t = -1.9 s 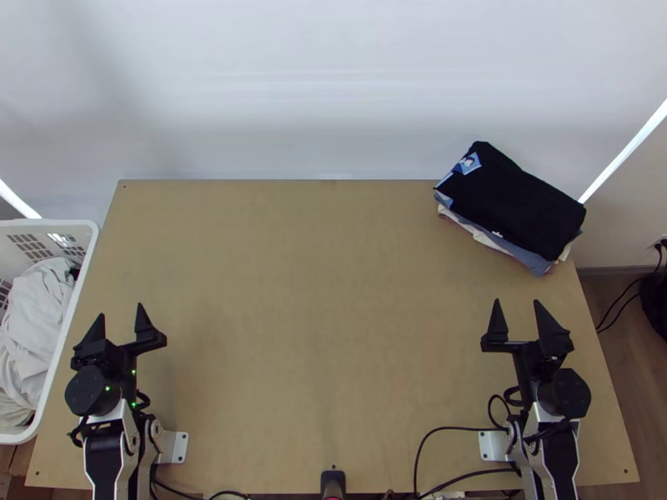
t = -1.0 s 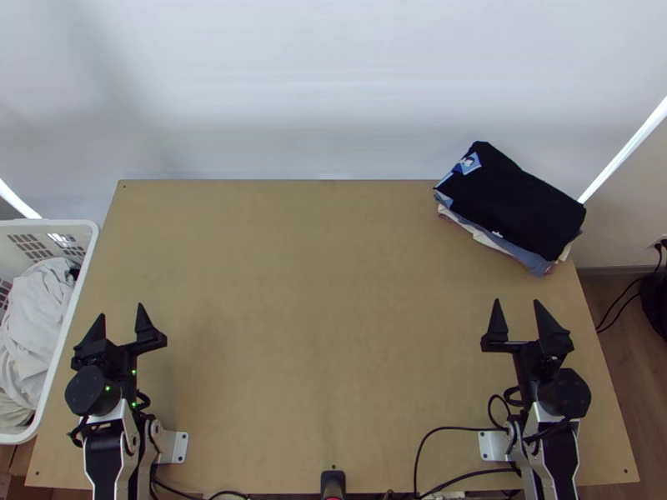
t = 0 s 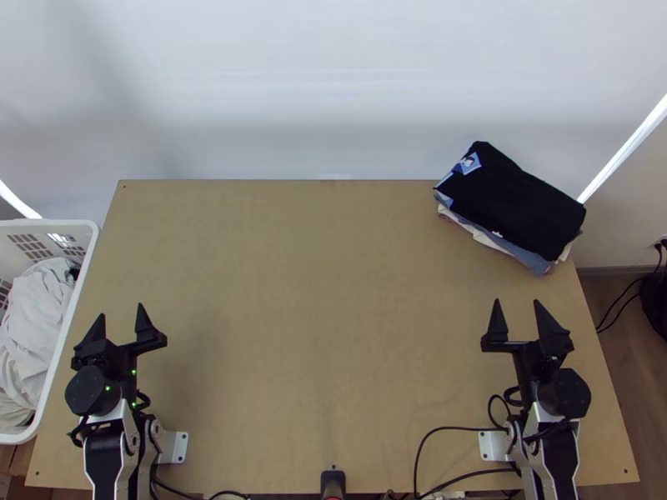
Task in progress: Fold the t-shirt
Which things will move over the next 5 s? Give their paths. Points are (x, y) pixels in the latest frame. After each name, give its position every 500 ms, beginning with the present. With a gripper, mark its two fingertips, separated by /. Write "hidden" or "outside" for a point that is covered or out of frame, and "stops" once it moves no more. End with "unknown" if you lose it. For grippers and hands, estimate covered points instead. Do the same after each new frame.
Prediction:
white t-shirt: (32, 328) (32, 328) (32, 328) (32, 328) (32, 328) (32, 328) (32, 327) (26, 311) (20, 296) (92, 272) (193, 298)
robot's left gripper: (124, 307)/(124, 307) (124, 307)/(124, 307) (99, 300)/(99, 300) (26, 271)/(26, 271) outside (21, 341)/(21, 341) (26, 347)/(26, 347) outside outside (72, 208)/(72, 208) (253, 288)/(253, 288)

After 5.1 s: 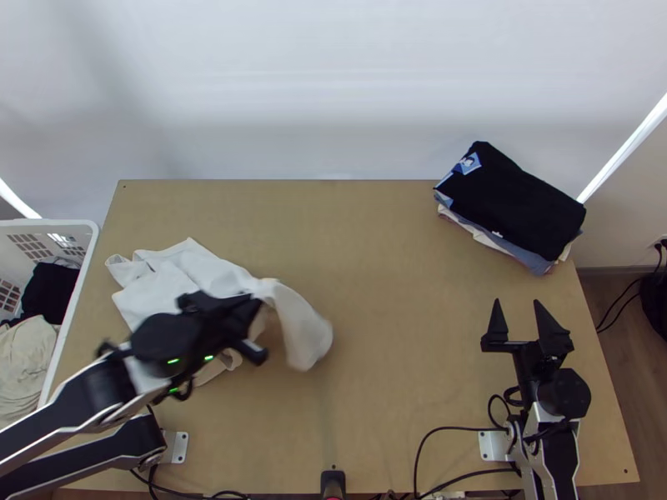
white t-shirt: (214, 306) (251, 301) (303, 296) (313, 295) stops
robot's left gripper: (271, 292)/(271, 292) (354, 269)/(354, 269) (419, 243)/(419, 243) (306, 163)/(306, 163) (185, 212)/(185, 212) (111, 262)/(111, 262) (114, 204)/(114, 204) (53, 65)/(53, 65) (63, 169)/(63, 169) (87, 221)/(87, 221) (96, 243)/(96, 243)
robot's right gripper: (517, 298)/(517, 298) (517, 298)/(517, 298) (517, 298)/(517, 298) (517, 298)/(517, 298) (517, 298)/(517, 298) (517, 298)/(517, 298) (502, 299)/(502, 299) (489, 301)/(489, 301) (464, 307)/(464, 307) (409, 363)/(409, 363) (336, 340)/(336, 340)

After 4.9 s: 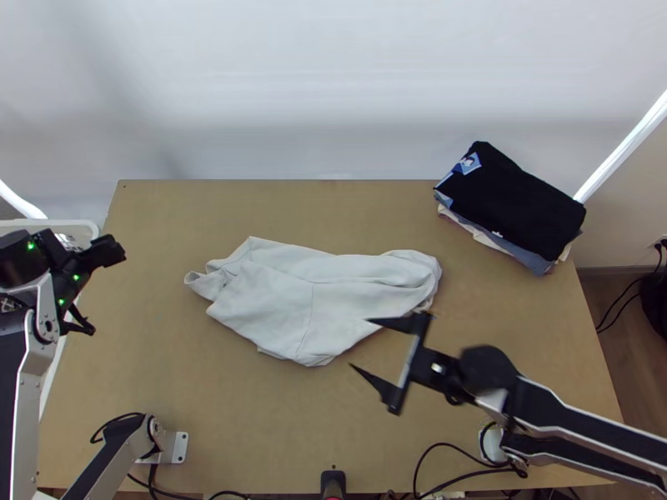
white t-shirt: (313, 295) (313, 295) (313, 295) (313, 295) (313, 295) (313, 288) (317, 282) stops
robot's left gripper: (95, 241)/(95, 241) (94, 249)/(94, 249) (90, 251)/(90, 251) (89, 251)/(89, 251) (89, 252)/(89, 252) (106, 251)/(106, 251) (172, 247)/(172, 247) (225, 238)/(225, 238) (241, 243)/(241, 243) (253, 246)/(253, 246) (257, 242)/(257, 242)
robot's right gripper: (353, 340)/(353, 340) (297, 359)/(297, 359) (289, 356)/(289, 356) (293, 345)/(293, 345) (298, 344)/(298, 344) (328, 275)/(328, 275) (382, 236)/(382, 236) (393, 241)/(393, 241) stops

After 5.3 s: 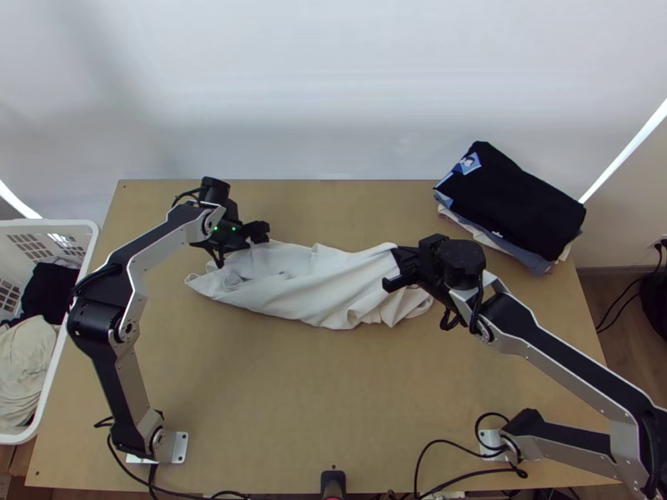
white t-shirt: (320, 284) (321, 284) (321, 283) (321, 282) (321, 282) (321, 282) (324, 278) (315, 227) (317, 208) (325, 221) (334, 243)
robot's left gripper: (260, 242)/(260, 242) (262, 246)/(262, 246) (243, 232)/(243, 232) (244, 243)/(244, 243) (252, 247)/(252, 247) (257, 241)/(257, 241) (245, 231)/(245, 231) (181, 157)/(181, 157) (119, 139)/(119, 139) (176, 198)/(176, 198) (216, 181)/(216, 181)
robot's right gripper: (392, 244)/(392, 244) (392, 244)/(392, 244) (400, 239)/(400, 239) (400, 239)/(400, 239) (399, 240)/(399, 240) (398, 240)/(398, 240) (406, 234)/(406, 234) (439, 158)/(439, 158) (483, 114)/(483, 114) (475, 160)/(475, 160) (457, 171)/(457, 171)

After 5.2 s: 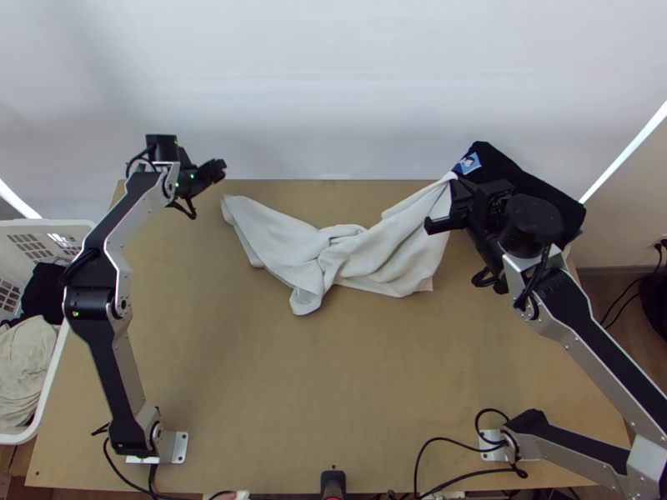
white t-shirt: (338, 251) (335, 252) (335, 252) (335, 252) (335, 253) (335, 254) (335, 252) (334, 242) (333, 209) (332, 176) (323, 115)
robot's left gripper: (219, 173)/(219, 173) (213, 181)/(213, 181) (252, 302)/(252, 302) (284, 326)/(284, 326) (299, 324)/(299, 324) (298, 312)/(298, 312) (302, 301)/(302, 301) (281, 258)/(281, 258) (250, 203)/(250, 203) (180, 144)/(180, 144) (40, 52)/(40, 52)
robot's right gripper: (452, 172)/(452, 172) (444, 174)/(444, 174) (443, 174)/(443, 174) (442, 174)/(442, 174) (441, 177)/(441, 177) (439, 182)/(439, 182) (439, 182)/(439, 182) (438, 189)/(438, 189) (442, 173)/(442, 173) (483, 134)/(483, 134) outside

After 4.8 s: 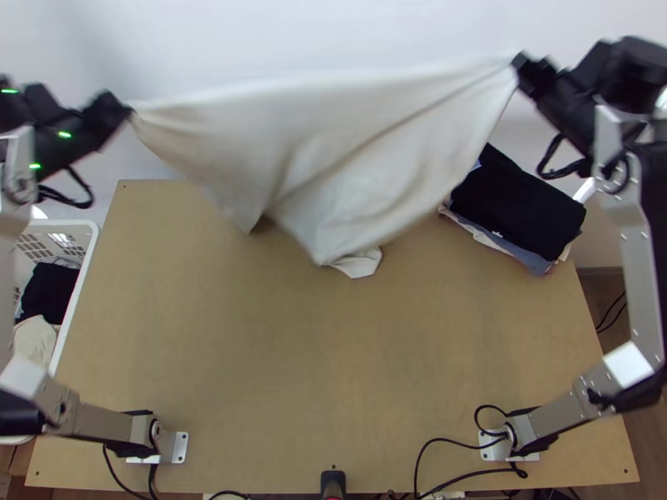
white t-shirt: (331, 156) (329, 143) (325, 262) (320, 339) (318, 340) (312, 314) (308, 296) (306, 291) (303, 285) stops
robot's left gripper: (122, 100)/(122, 100) outside outside (102, 240)/(102, 240) (155, 244)/(155, 244) (169, 206)/(169, 206) (173, 178)/(173, 178) (158, 166)/(158, 166) (128, 161)/(128, 161) (121, 179)/(121, 179) (123, 190)/(123, 190)
robot's right gripper: (527, 46)/(527, 46) outside outside (502, 236)/(502, 236) (451, 217)/(451, 217) (432, 188)/(432, 188) (418, 151)/(418, 151) (431, 148)/(431, 148) (456, 223)/(456, 223) (431, 345)/(431, 345) (418, 359)/(418, 359)

